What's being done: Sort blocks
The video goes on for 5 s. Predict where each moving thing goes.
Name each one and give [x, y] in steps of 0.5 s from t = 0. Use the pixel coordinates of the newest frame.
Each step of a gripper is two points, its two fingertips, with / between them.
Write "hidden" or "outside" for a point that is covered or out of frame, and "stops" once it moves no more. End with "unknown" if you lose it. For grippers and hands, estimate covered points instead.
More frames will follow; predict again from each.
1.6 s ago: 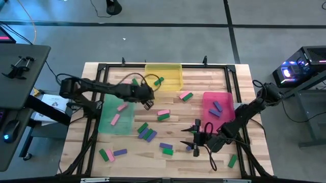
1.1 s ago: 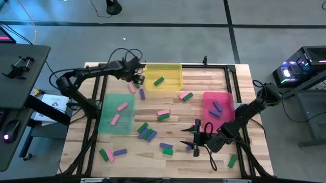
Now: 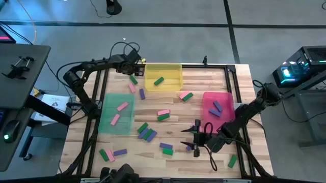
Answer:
green block: [133, 80] [133, 79] [133, 77] [133, 77] hidden [165, 81] stops
robot's left gripper: [131, 73]/[136, 74] [129, 78]/[135, 78] [130, 78]/[133, 78] [139, 63]/[141, 63] [168, 65]/[169, 67] [165, 75]/[167, 77] [161, 74]/[164, 77] [159, 84]/[161, 88] [156, 113]/[159, 117] stops
robot's right gripper: [180, 141]/[181, 132] [180, 141]/[181, 132] [180, 142]/[181, 132] [180, 142]/[181, 132] [180, 141]/[181, 132] [180, 141]/[181, 132] [185, 133]/[187, 124] [186, 115]/[190, 108] [182, 104]/[186, 99] [182, 105]/[186, 100] [183, 106]/[187, 100]

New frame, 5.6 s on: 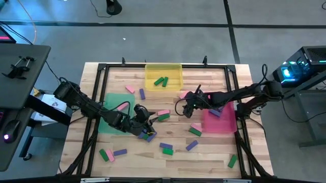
purple block: [192, 145] [192, 145] [192, 145] [192, 145] [192, 145] [192, 145] [191, 145] [187, 142] [201, 113] hidden hidden
robot's right gripper: [183, 106]/[187, 100] [183, 108]/[187, 102] [185, 112]/[187, 105] [184, 113]/[186, 106] [185, 118]/[184, 111] [191, 142]/[190, 134] [195, 147]/[192, 139] [191, 145]/[190, 143] [202, 115]/[204, 113] [216, 111]/[218, 110] [216, 115]/[220, 112]

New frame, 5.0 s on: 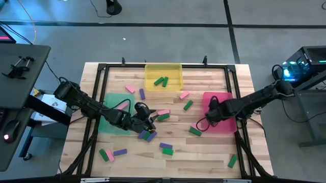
green block: [232, 161] [232, 161] hidden hidden hidden hidden hidden hidden hidden hidden [201, 146]
robot's right gripper: [216, 115]/[220, 112] [214, 138]/[214, 132] [235, 169]/[232, 163] [229, 168]/[225, 162] [230, 164]/[227, 158] [237, 164]/[236, 164] [229, 163]/[229, 163] [237, 161]/[237, 161] [238, 166]/[235, 161] [234, 166]/[229, 159] [208, 156]/[207, 154]

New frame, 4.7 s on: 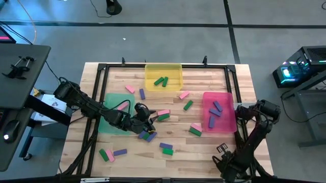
green block: hidden [201, 146] [192, 143] [183, 141] [175, 127] [169, 107] [162, 86] [160, 77] stops
robot's left gripper: [156, 112]/[159, 116] [159, 113]/[161, 117] [177, 132]/[177, 137] [186, 136]/[184, 144] [185, 138]/[185, 142] [183, 137]/[183, 138] [171, 102]/[172, 103] [158, 72]/[159, 72] [156, 76]/[157, 78] [151, 73]/[155, 77] [156, 103]/[158, 107]
robot's right gripper: [228, 161]/[226, 159] [195, 145]/[195, 144] [189, 140]/[189, 139] [178, 139]/[179, 138] [177, 139]/[178, 138] [180, 138]/[182, 132] [198, 142]/[200, 134] [199, 140]/[201, 132] [199, 138]/[201, 130] [199, 139]/[201, 132] [195, 140]/[197, 133]

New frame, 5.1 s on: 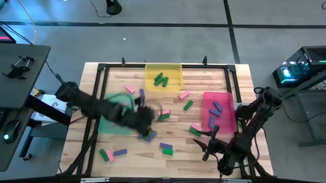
pink block: [110, 155] hidden hidden hidden hidden hidden hidden hidden hidden [135, 154] hidden
robot's left gripper: [155, 111]/[157, 115] [132, 157]/[133, 161] [110, 162]/[115, 165] [106, 153]/[113, 156] [109, 154]/[114, 157] [117, 158]/[121, 162] [114, 156]/[123, 159] [110, 155]/[118, 158] [116, 160]/[117, 161] [139, 132]/[140, 134] [122, 110]/[124, 111]
robot's right gripper: [193, 138]/[196, 131] [190, 134]/[193, 127] stops

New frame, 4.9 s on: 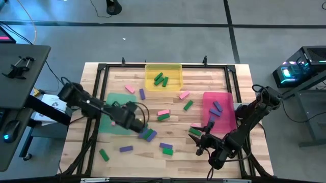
purple block: [142, 94] [142, 94] [142, 94] [142, 94] [142, 94] [142, 94] hidden hidden hidden hidden [169, 111]
robot's left gripper: [126, 111]/[128, 113] [119, 116]/[121, 117] [115, 114]/[120, 117] [131, 101]/[136, 105] [127, 87]/[132, 89] [138, 84]/[142, 86] [143, 92]/[148, 94] [141, 93]/[145, 95] [140, 95]/[142, 96] [144, 83]/[146, 84] [169, 110]/[169, 112]
robot's right gripper: [189, 133]/[192, 127] [189, 133]/[191, 127] [189, 133]/[191, 127] [188, 132]/[190, 125] [188, 132]/[190, 126] [188, 133]/[190, 126] [187, 133]/[190, 126] [187, 133]/[190, 127] [188, 133]/[190, 127] [188, 131]/[191, 124] [181, 141]/[181, 133]

